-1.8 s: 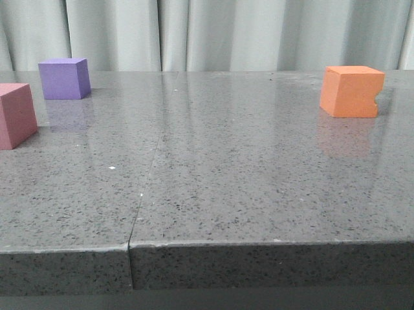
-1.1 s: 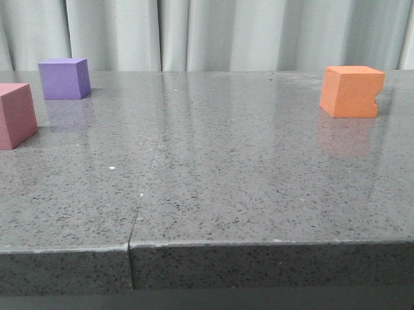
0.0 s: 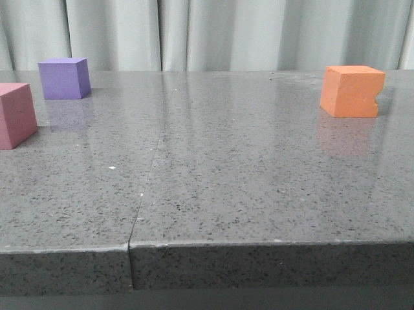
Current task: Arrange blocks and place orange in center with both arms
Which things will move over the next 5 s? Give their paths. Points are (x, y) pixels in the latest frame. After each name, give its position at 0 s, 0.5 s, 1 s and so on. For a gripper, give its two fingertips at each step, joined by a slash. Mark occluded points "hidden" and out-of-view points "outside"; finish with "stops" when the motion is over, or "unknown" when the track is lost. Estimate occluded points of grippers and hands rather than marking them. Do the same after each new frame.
orange foam block: (352, 92) (352, 91) (352, 91) (353, 91) (353, 91) (353, 91) (354, 91) (355, 91) (316, 69) (246, 65) (209, 89)
robot's right gripper: outside outside outside (380, 12)/outside (338, 46)/(383, 53) (332, 89)/(375, 93) (336, 94)/(369, 98) (335, 94)/(369, 98) (300, 54)/(332, 60) (224, 69)/(258, 76) (188, 91)/(222, 101)

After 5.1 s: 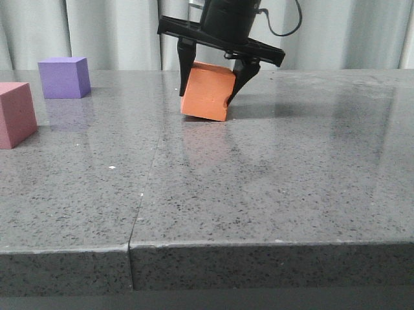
robot's right gripper: (188, 91)/(222, 101) (181, 89)/(223, 101) (175, 63)/(216, 78) (187, 20)/(209, 29) outside outside outside outside outside outside outside

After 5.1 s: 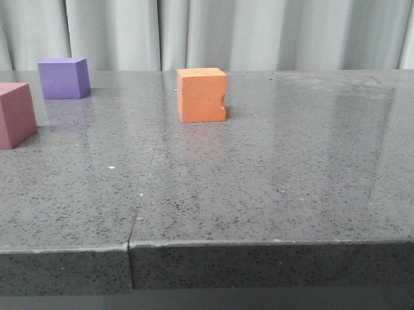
orange foam block: (202, 95) (202, 95) (202, 95) (202, 95) (202, 95) (202, 95) (202, 95) (202, 95) (202, 95) (180, 71) (124, 29)
robot's left gripper: outside outside outside outside outside (172, 3)/(189, 19) (193, 28)/(212, 45) (195, 51)/(212, 69) (198, 57)/(209, 68) (181, 33)/(196, 42) outside

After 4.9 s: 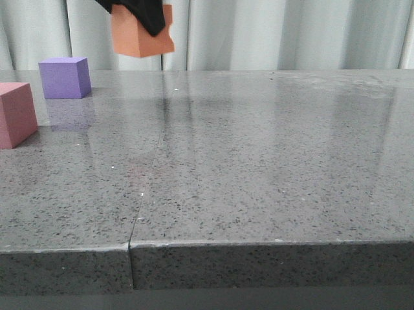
orange foam block: (141, 30) (58, 23) (26, 65) (33, 79) (37, 90) stops
robot's left gripper: outside outside outside/(33, 31) (8, 39)/(42, 42) (13, 53)/(47, 56) (9, 56)/(56, 59) outside/(37, 9) outside outside outside outside

